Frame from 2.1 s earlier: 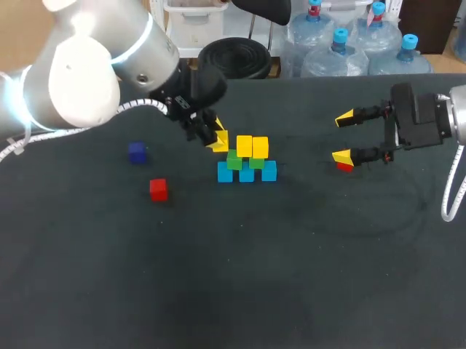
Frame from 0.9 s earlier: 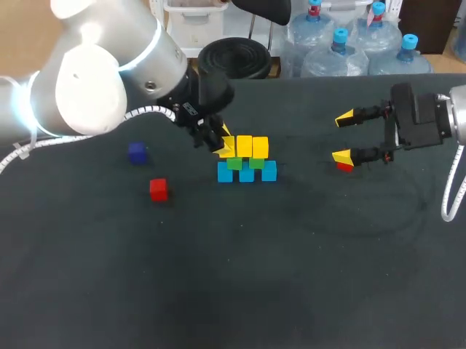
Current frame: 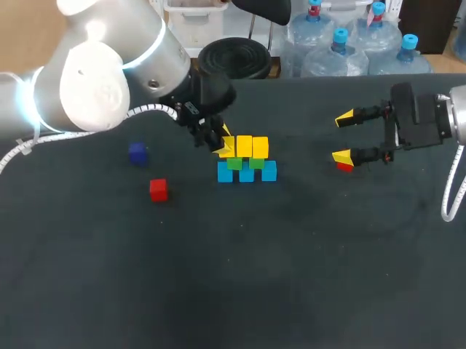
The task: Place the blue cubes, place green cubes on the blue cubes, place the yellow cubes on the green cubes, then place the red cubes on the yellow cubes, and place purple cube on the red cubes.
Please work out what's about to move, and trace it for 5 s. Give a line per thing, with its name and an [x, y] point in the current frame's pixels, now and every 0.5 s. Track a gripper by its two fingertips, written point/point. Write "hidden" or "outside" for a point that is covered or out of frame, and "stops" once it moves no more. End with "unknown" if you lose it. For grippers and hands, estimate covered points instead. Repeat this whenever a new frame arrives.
robot's left gripper: [226, 138]/[226, 150] [227, 137]/[227, 149] [228, 137]/[228, 148] [228, 138]/[229, 149] [228, 139]/[228, 150] [228, 138]/[228, 149] [228, 138]/[229, 149] [229, 138]/[229, 150] [228, 136]/[228, 151] [229, 124]/[230, 152] [210, 124]/[211, 133]

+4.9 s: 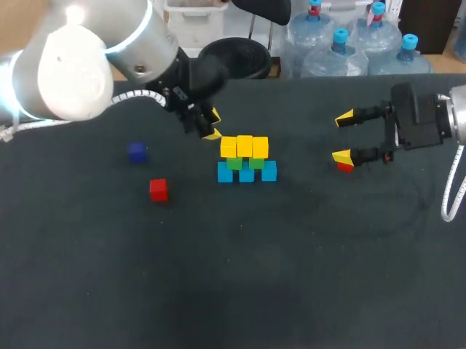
robot's left gripper: [215, 121]/[216, 135] [202, 143]/[202, 143] [211, 146]/[211, 146] [214, 146]/[214, 146] [216, 145]/[216, 145] [217, 146]/[217, 146] [214, 144]/[214, 144] [201, 137]/[202, 149] [182, 157]/[184, 195] [159, 182]/[162, 222] [141, 170]/[144, 210]

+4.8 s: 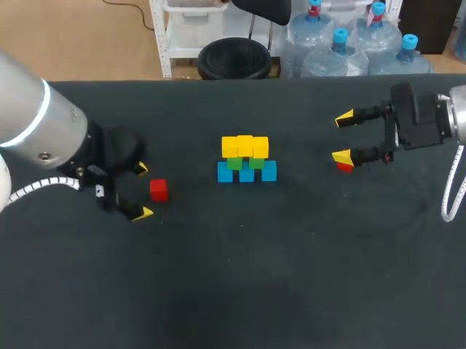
red cube: [159, 190] [159, 190] [159, 190] [159, 190] [159, 190] [162, 193] [167, 186] [172, 173] [184, 152] [206, 133] [225, 121]
robot's left gripper: [142, 172]/[146, 212] [148, 169]/[150, 206] [160, 170]/[163, 201] [158, 173]/[160, 201] [153, 178]/[155, 199] [156, 183]/[157, 196] [161, 183]/[162, 194] [164, 163]/[165, 174] [176, 139]/[176, 152] [204, 116]/[203, 129] [222, 108]/[221, 120]

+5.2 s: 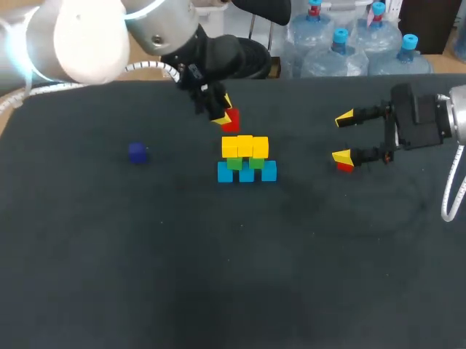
red cube: [230, 120] [233, 124] [234, 128] stops
robot's left gripper: [226, 108]/[226, 119] [230, 113]/[229, 124] [231, 120]/[231, 131] [231, 122]/[230, 132] [232, 122]/[232, 133] [233, 122]/[232, 133] [234, 118]/[233, 129] [234, 118]/[233, 129] stops

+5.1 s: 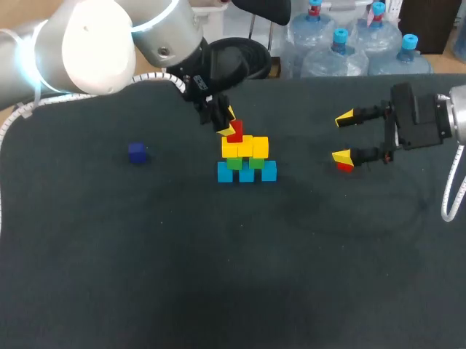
robot's left gripper: [230, 121]/[230, 131] [232, 119]/[231, 129] [234, 119]/[234, 130] [233, 121]/[233, 131] [233, 122]/[232, 132] [233, 123]/[233, 133] [233, 122]/[233, 134] [233, 121]/[233, 134] [237, 122]/[237, 135] stops

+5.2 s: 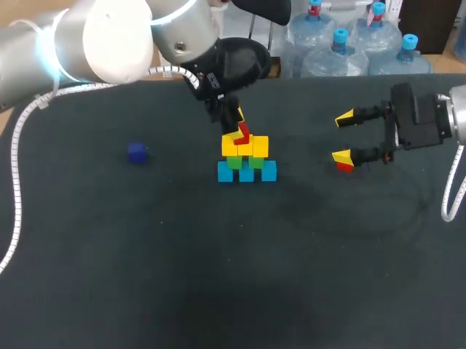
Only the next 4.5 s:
red cube: [347, 161] [347, 161] [347, 161] [347, 161] [347, 161] [347, 161] [347, 161] [343, 155] [337, 145] [317, 125]
robot's left gripper: [239, 121]/[238, 135] [240, 109]/[238, 141] [238, 93]/[235, 126] stops
robot's right gripper: [335, 155]/[338, 124] [335, 155]/[338, 124] [335, 155]/[338, 124] [335, 155]/[338, 124] [346, 157]/[354, 124] [355, 167]/[366, 136] [349, 169]/[359, 147] [347, 165]/[354, 152] [342, 155]/[346, 145] [324, 123]/[325, 112]

